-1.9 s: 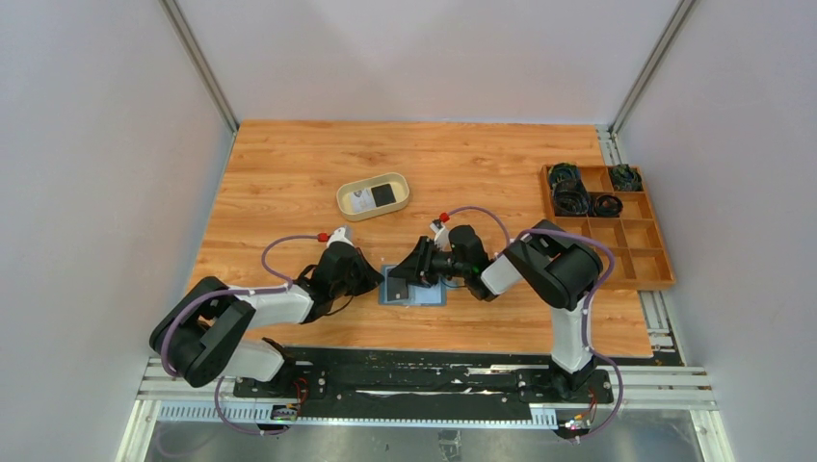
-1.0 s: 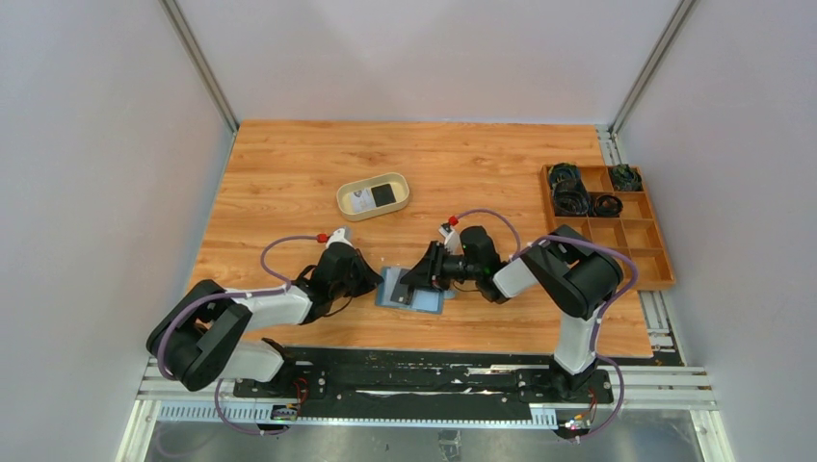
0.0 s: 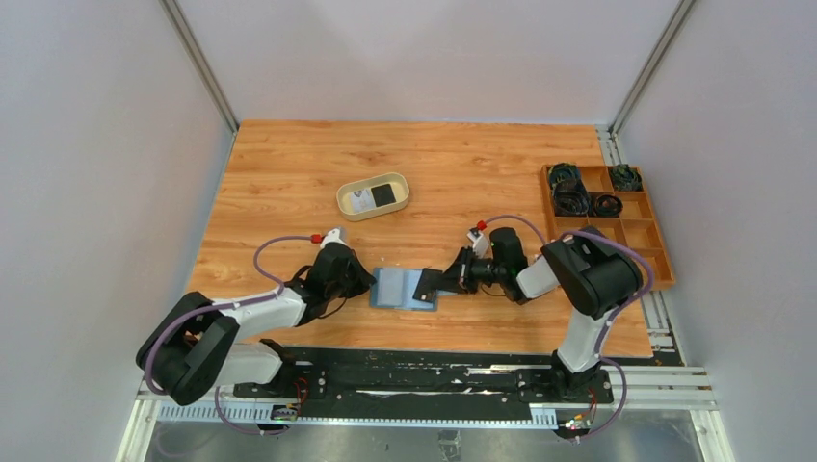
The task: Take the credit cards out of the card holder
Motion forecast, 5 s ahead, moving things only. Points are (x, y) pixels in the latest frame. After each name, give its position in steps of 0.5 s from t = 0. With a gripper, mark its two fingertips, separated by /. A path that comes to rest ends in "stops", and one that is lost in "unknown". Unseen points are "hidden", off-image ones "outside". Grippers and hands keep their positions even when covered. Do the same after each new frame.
blue card holder: (403, 288) (384, 282) (377, 282) stops
beige oval tray: (373, 197) (373, 197) (373, 197) (373, 197) (374, 197) (380, 202) (397, 214) (419, 222) (429, 215) (433, 205) (434, 204)
black credit card: (428, 285) (402, 190) (390, 176) (386, 174) (388, 185) (396, 197) (412, 215) (439, 223) (449, 208) (452, 191) (446, 193)
robot's left gripper: (374, 278)/(374, 278) (353, 273)/(353, 273) (345, 272)/(345, 272) stops
robot's right gripper: (432, 285)/(432, 285) (407, 190)/(407, 190) (393, 171)/(393, 171) (388, 179)/(388, 179) (391, 189)/(391, 189) (399, 201)/(399, 201) (420, 221)/(420, 221) (445, 227)/(445, 227) (450, 205)/(450, 205) (455, 187)/(455, 187) (449, 202)/(449, 202)

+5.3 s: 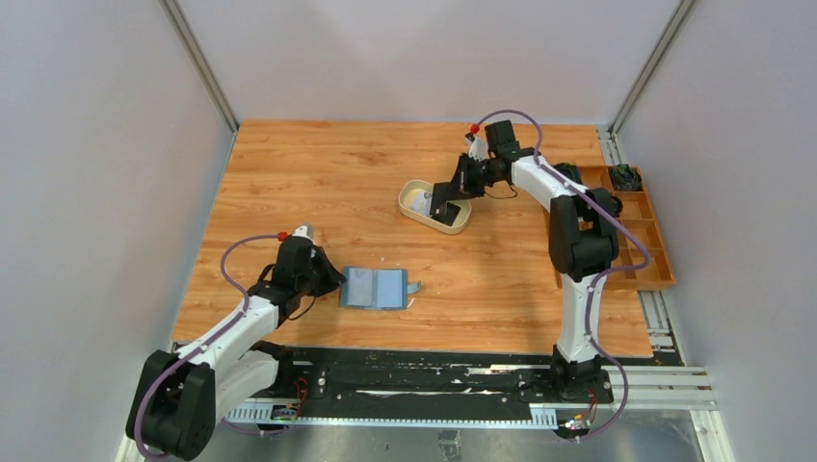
blue card holder: (374, 288) (374, 288) (374, 288) (374, 288) (374, 288) (374, 288) (375, 289) (377, 290) (384, 293) (397, 297) (405, 298)
beige oval tray: (434, 207) (434, 207) (435, 208) (439, 209) (440, 209) (440, 209) (442, 216) (445, 230) (447, 239) stops
black credit card: (440, 199) (445, 202) (449, 213) (453, 217) (454, 218) (454, 218) (456, 223) (460, 233) (462, 239) (462, 239) hidden
robot's left gripper: (344, 277)/(344, 277) (344, 275)/(344, 275) (344, 277)/(344, 277) (344, 278)/(344, 277) (344, 278)/(344, 278) (344, 278)/(344, 278) (344, 278)/(344, 278) (345, 280)/(345, 280) (354, 281)/(354, 281) (368, 283)/(368, 283) (376, 287)/(376, 287)
robot's right gripper: (442, 199)/(442, 199) (448, 199)/(448, 199) (452, 215)/(457, 217) (458, 195)/(469, 200) (478, 214)/(490, 217) (470, 219)/(482, 221) (467, 228)/(473, 229) (476, 232)/(477, 232) (478, 233)/(493, 232) (447, 218)/(473, 209) (395, 271)/(418, 261)

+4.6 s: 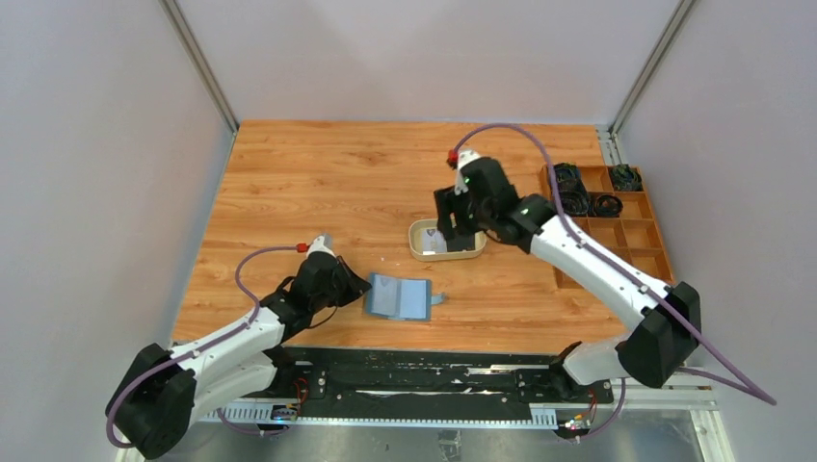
robot's right gripper: (441, 226)/(465, 217) (393, 272)/(416, 262) (377, 300)/(403, 286) (381, 303)/(407, 288) (391, 299)/(419, 283) (401, 293)/(429, 274) (397, 286)/(426, 267) (405, 289)/(435, 276) stops

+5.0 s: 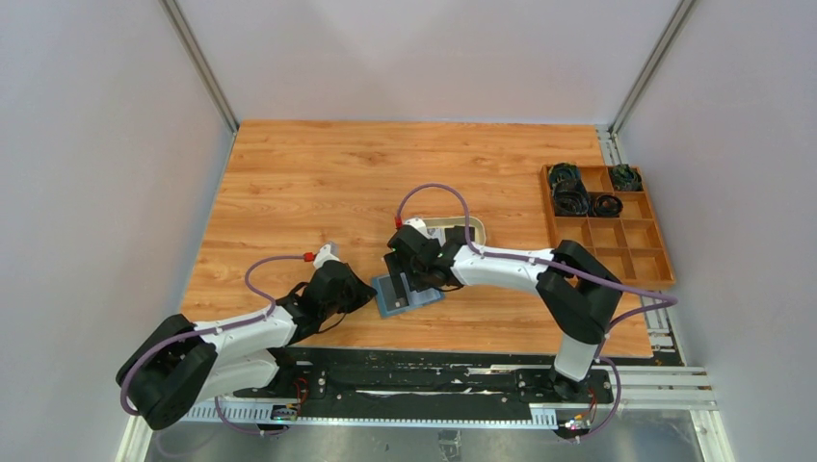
robot's right gripper: (400, 289)/(430, 279) (399, 291)/(429, 281) (397, 288)/(427, 280) (394, 288)/(424, 281) (377, 285)/(405, 276) (369, 291)/(395, 283) (381, 284)/(402, 282) (382, 290)/(398, 289) (391, 293)/(396, 294) (390, 286)/(395, 287) (386, 289)/(391, 291)

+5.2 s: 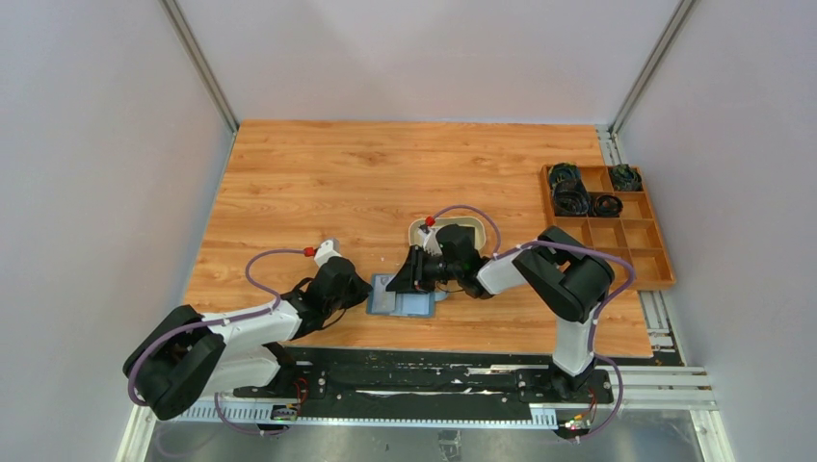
silver-white credit card: (384, 295) (397, 293) (409, 290) (424, 274) (445, 201) (439, 220) (436, 238) (434, 242) stops
robot's right gripper: (386, 289)/(391, 290) (389, 284)/(394, 286) (399, 285)/(401, 286) (435, 278)/(435, 278) (450, 190)/(450, 190) (445, 214)/(445, 214) (440, 237)/(440, 237) (429, 234)/(439, 237) (384, 245)/(407, 234) (376, 296)/(398, 279) (373, 309)/(394, 290)

